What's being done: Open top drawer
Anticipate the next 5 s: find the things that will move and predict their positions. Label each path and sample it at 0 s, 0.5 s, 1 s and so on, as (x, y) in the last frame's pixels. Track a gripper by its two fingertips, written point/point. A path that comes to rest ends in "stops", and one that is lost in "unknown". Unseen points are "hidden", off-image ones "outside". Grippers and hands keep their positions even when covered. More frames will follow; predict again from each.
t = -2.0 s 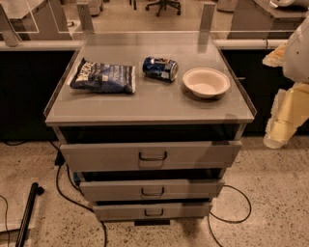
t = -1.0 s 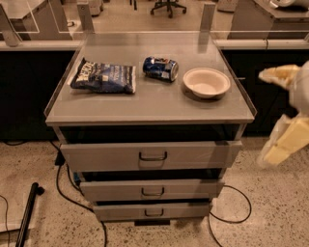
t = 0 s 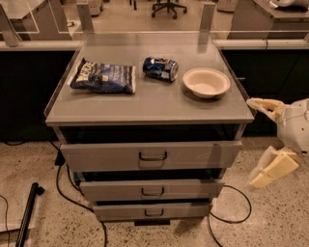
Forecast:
grey top drawer: (151, 153) (151, 153) (151, 153) (151, 153) (151, 153) (151, 153) (151, 153) (151, 154) (151, 155) (151, 159) (151, 162)
robot gripper: (248, 102)/(251, 185) (226, 121)/(225, 197) (214, 134)/(211, 205) (211, 135)/(206, 199) (205, 135)/(200, 195) (198, 137)/(194, 193) (195, 136)/(189, 191) (194, 137)/(185, 180) (191, 140)/(184, 165) (188, 145)/(185, 159) (186, 151)/(186, 161)

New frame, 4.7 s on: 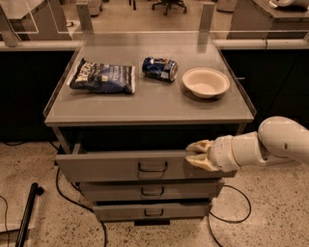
grey top drawer: (151, 160) (151, 163) (151, 164) (151, 164) (151, 164) (151, 166) (151, 170) (151, 171) (151, 171) (151, 172) (151, 175)
robot gripper: (186, 148)/(186, 158) (186, 152)/(186, 162) (186, 154)/(186, 164) (186, 153)/(185, 164) (188, 153)/(186, 165) (189, 157)/(188, 169) (190, 164)/(189, 175) (190, 168)/(189, 179) (191, 167)/(189, 179) (192, 168)/(190, 181) (193, 175)/(192, 187)

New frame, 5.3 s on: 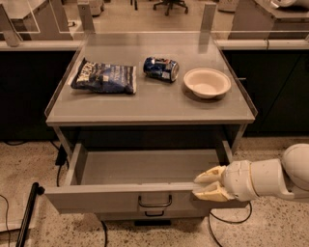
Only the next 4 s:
grey top drawer: (151, 178) (150, 180) (150, 181) (150, 180) (150, 180) (150, 180) (150, 182) (150, 186) (150, 186)
robot gripper: (195, 180)/(193, 192) (196, 185)/(195, 197) (197, 187)/(196, 199) (200, 178)/(197, 205) (209, 160)/(203, 226) (204, 174)/(199, 214) (204, 186)/(202, 202) (207, 196)/(205, 210) (207, 197)/(205, 210)

